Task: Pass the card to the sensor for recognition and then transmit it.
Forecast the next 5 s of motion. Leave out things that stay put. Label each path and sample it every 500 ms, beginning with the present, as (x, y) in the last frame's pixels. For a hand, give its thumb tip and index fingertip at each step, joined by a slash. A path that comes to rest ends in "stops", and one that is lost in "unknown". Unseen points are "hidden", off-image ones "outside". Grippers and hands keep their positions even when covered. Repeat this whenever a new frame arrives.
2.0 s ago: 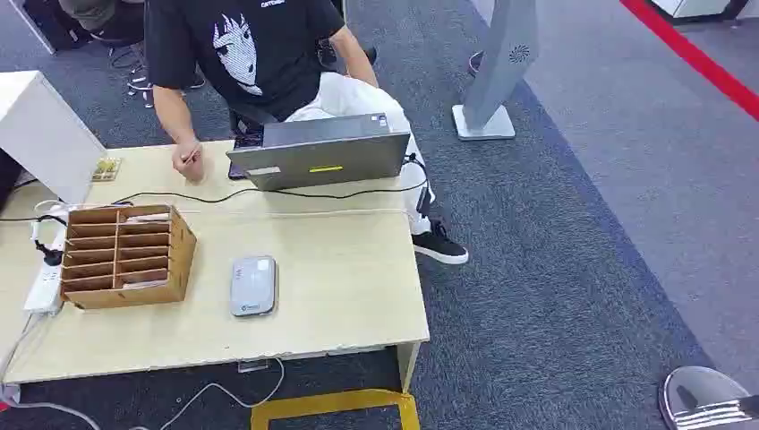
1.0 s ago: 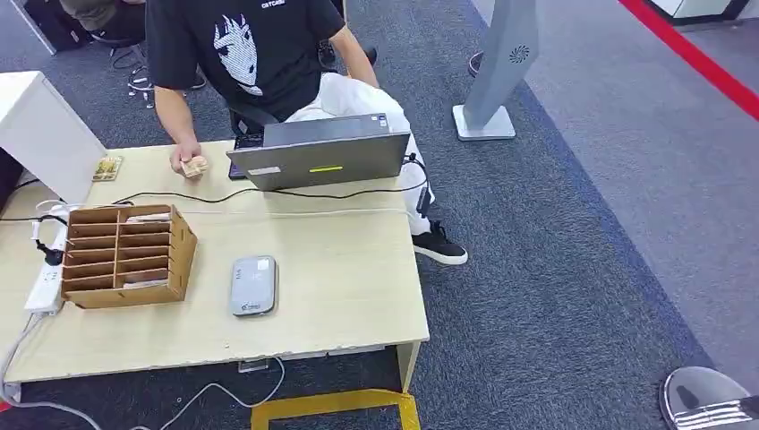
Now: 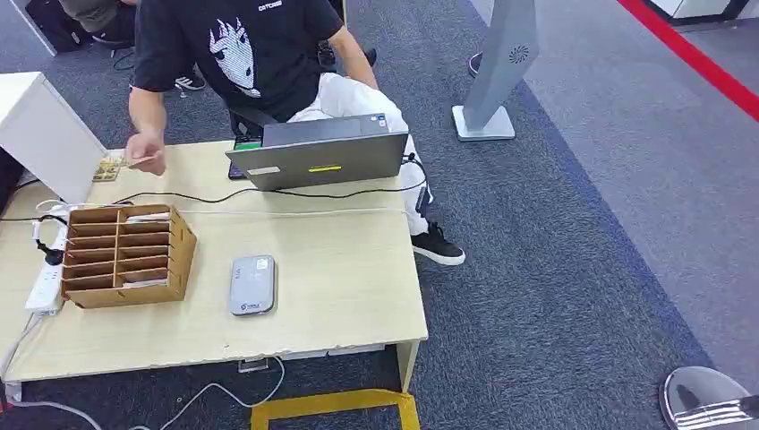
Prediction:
yellow patterned card: (141, 160) hidden hidden (33, 170) (58, 175) (55, 171) (52, 166) (127, 179) (189, 244) (202, 258) (210, 270)
left robot hand: outside outside outside (39, 185)/(2, 173) (61, 193)/(20, 167) (54, 183)/(30, 165) (46, 173)/(40, 163) (127, 183)/(123, 173) (198, 245)/(194, 234) (197, 264)/(192, 255) (204, 277)/(198, 267)
human hand on the left: (139, 156)/(129, 164) outside (2, 97)/(0, 113) (19, 139)/(7, 153) (49, 164)/(34, 176) (55, 160)/(44, 173) (60, 156)/(55, 170) (184, 178)/(170, 186) (198, 184)/(186, 194) stops

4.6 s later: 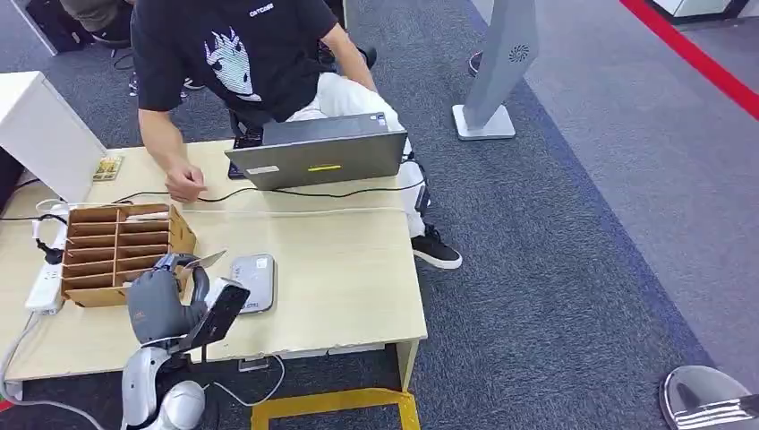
yellow patterned card: (205, 261) (212, 273) (218, 284) (219, 289) (88, 211) hidden hidden (9, 128) (170, 154) (177, 161) (179, 163)
left robot hand: (197, 268)/(191, 259) (206, 279)/(200, 269) (215, 290)/(209, 280) (218, 295)/(211, 284) (91, 214)/(88, 203) outside outside outside (59, 224)/(4, 220) (79, 324)/(36, 228) (55, 320)/(9, 269)
human hand on the left: (202, 188)/(187, 196) (202, 188)/(188, 197) (203, 189)/(188, 198) (203, 189)/(189, 198) (129, 150)/(117, 159) (50, 126)/(44, 141) (0, 128)/(0, 154) (9, 121)/(2, 140) (162, 147)/(155, 156) (169, 154)/(161, 163) (173, 157)/(163, 163)

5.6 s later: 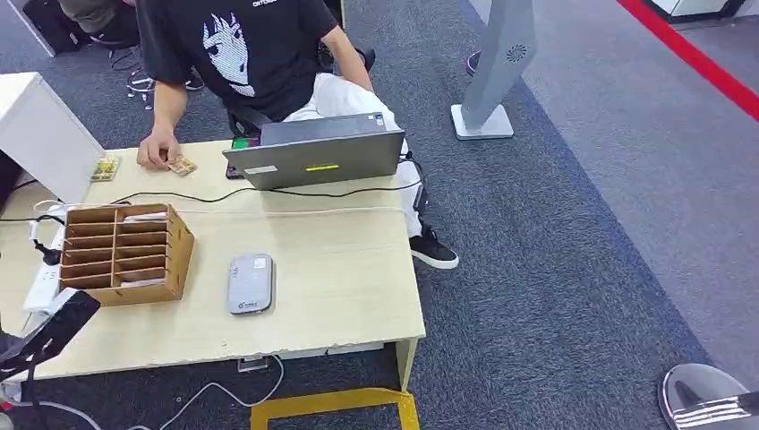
left robot hand: (33, 333)/(0, 261) (51, 322)/(14, 255) (72, 311)/(36, 250) (85, 311)/(55, 251) (97, 310)/(61, 248) (107, 312)/(69, 252) (114, 316)/(77, 258) (119, 316)/(83, 259) (121, 295)/(84, 239) (134, 289)/(102, 240) (141, 272)/(116, 235)

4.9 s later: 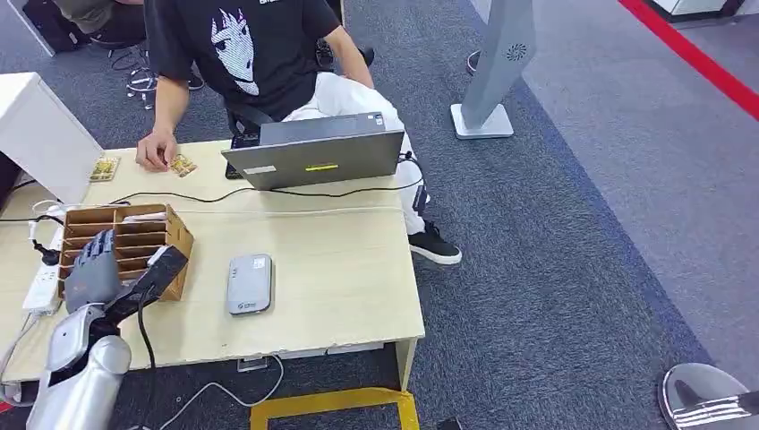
wooden slotted organizer: (127, 255) (126, 254) (110, 261) stops
tan card: (145, 280) hidden (127, 265) (74, 226) (32, 195) hidden hidden hidden (9, 100) (29, 91) (43, 101)
left robot hand: (142, 273)/(113, 230) (138, 267)/(130, 254) (129, 267)/(123, 254) (77, 231)/(75, 213) (36, 202)/(36, 181) outside outside outside (8, 109)/(4, 93) (30, 99)/(24, 83) (42, 108)/(34, 93)
human hand on the left: (170, 158)/(164, 167) (170, 158)/(164, 167) (168, 158)/(163, 167) (164, 150)/(157, 160) (175, 135)/(169, 145) (234, 99)/(233, 111) (235, 99)/(242, 109) (238, 100)/(243, 110) (205, 99)/(205, 110) (58, 90)/(49, 109) (45, 94)/(51, 113)

